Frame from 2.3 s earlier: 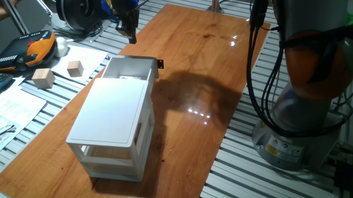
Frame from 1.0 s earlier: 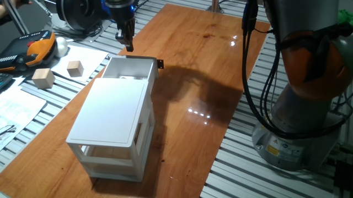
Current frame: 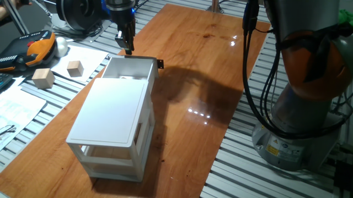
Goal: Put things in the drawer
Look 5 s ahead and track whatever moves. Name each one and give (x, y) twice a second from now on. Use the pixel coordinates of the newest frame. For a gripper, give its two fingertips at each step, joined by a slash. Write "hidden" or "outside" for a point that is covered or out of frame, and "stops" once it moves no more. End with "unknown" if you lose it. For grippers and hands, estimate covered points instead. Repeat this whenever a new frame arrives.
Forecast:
white plastic drawer: (125, 89) (125, 89) (125, 89) (125, 89) (124, 89) (124, 90) (122, 92) (121, 96) (121, 99) (120, 102) (120, 105)
gripper: (128, 52)/(130, 49) (128, 54)/(130, 50) (127, 55)/(130, 52) (128, 56)/(128, 54) (127, 56)/(128, 55) (127, 56)/(127, 55) (125, 59)/(126, 58) (125, 62)/(125, 61) (124, 64)/(125, 63) (124, 66)/(124, 65) (123, 68)/(124, 67)

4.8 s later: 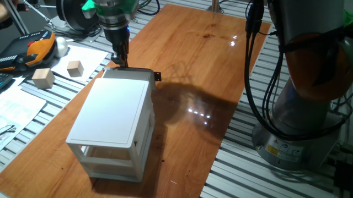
white plastic drawer: (120, 103) (120, 107) (120, 109) (119, 111) (118, 113) (119, 113) (120, 114) (120, 115) (120, 117) (120, 118) (120, 120)
gripper: (124, 67)/(124, 66) (124, 69)/(124, 68) (123, 72)/(124, 71) (123, 73)/(124, 72) (124, 74)/(124, 73) (124, 74)/(124, 73) (124, 74)/(124, 73) (124, 75)/(125, 74) (125, 77)/(125, 76) stops

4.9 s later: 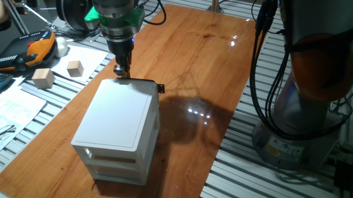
white plastic drawer: (120, 119) (121, 121) (122, 122) (122, 123) (122, 124) (122, 125) stops
gripper: (125, 78)/(126, 77) (126, 80)/(126, 78) (127, 80)/(127, 79) (127, 82)/(128, 81) (127, 82)/(128, 81) (127, 84)/(128, 81) (125, 86)/(129, 77) (124, 79)/(128, 70) (126, 66)/(129, 61) (131, 50)/(131, 50) (134, 43)/(134, 43)

